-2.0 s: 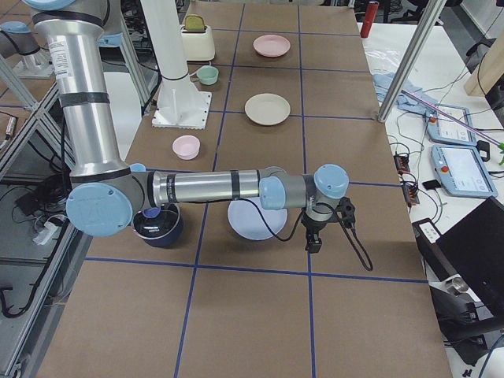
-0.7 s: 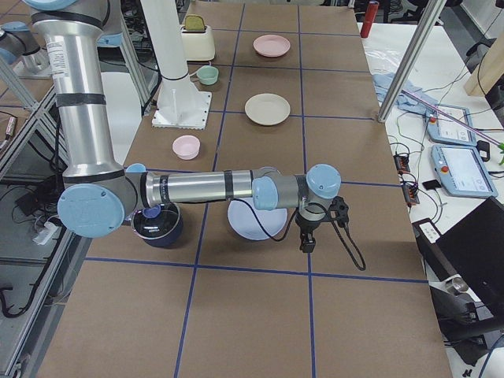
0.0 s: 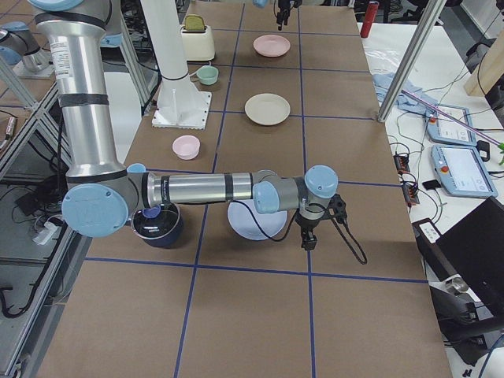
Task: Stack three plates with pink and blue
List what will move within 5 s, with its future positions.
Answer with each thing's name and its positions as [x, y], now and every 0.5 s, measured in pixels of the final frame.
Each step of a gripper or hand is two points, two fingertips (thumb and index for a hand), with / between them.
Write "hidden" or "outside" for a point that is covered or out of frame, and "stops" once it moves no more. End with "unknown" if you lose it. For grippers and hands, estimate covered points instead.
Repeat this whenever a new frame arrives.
pink plate: [272, 46] [272, 46] [272, 46] [274, 47] [274, 55] [269, 79] [266, 96] [267, 108] stops
blue plate: [257, 216] [257, 216] [257, 216] [257, 216] [257, 216] [257, 216] [257, 216] [257, 215] [257, 215] [257, 214] [260, 203]
robot's left gripper: [284, 28]/[279, 32] [281, 35]/[277, 39] [279, 38]/[275, 41] [273, 42]/[273, 42] [275, 45]/[275, 45] [268, 73]/[268, 73] [266, 87]/[266, 87] [268, 86]/[268, 88] [273, 79]/[273, 80] stops
robot's right gripper: [297, 221]/[304, 245] [298, 221]/[305, 245] [298, 221]/[305, 245] [298, 220]/[305, 244] [298, 218]/[306, 242] [297, 215]/[305, 239] [297, 214]/[305, 237] [294, 211]/[301, 234] [275, 216]/[280, 238] [268, 226]/[270, 246] [264, 236]/[265, 239]

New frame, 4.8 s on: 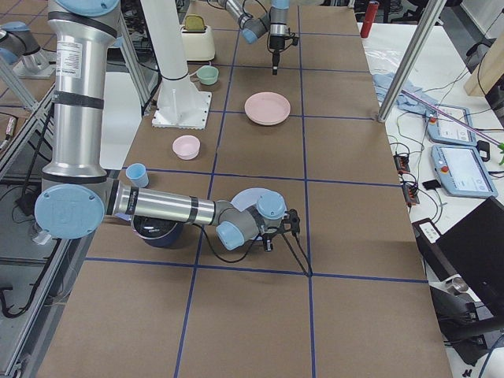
blue plate: [257, 213] [266, 188] [275, 161] [278, 111] [272, 104] [267, 101] [268, 98] [268, 102] stops
reacher stick with green handle: hidden hidden hidden hidden hidden hidden hidden hidden hidden [475, 61] [456, 61]
human hand: outside outside outside outside outside outside outside outside outside [500, 109]/[495, 116] [474, 101]/[471, 102]
robot's left gripper: [274, 76]/[274, 77] [275, 74]/[275, 74] [283, 64]/[283, 64] [292, 54]/[292, 53] [293, 53]/[293, 51] [293, 52]/[293, 51] [293, 52]/[293, 51] [293, 52]/[293, 51] [292, 51]/[291, 51] [298, 33]/[293, 37] [303, 13]/[299, 19]
robot's right gripper: [265, 235]/[266, 243] [263, 229]/[263, 230] [275, 184]/[275, 185] [275, 131]/[275, 132] [262, 117]/[261, 118] [260, 118]/[259, 119] [263, 116]/[263, 117] [266, 115]/[264, 122] [272, 130]/[268, 148] [291, 183]/[291, 203] [303, 219]/[304, 243]

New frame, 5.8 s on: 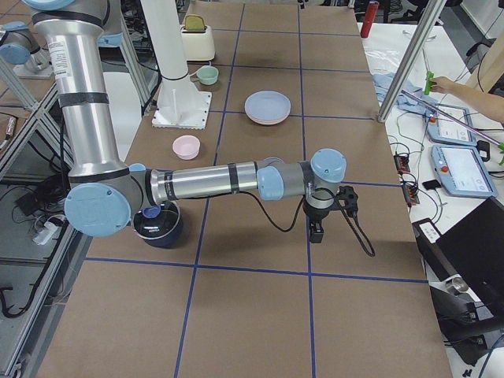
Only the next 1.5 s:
human hand: [430, 87]/[430, 80] [431, 96]/[431, 88] [433, 105]/[431, 97] [435, 114]/[432, 106]

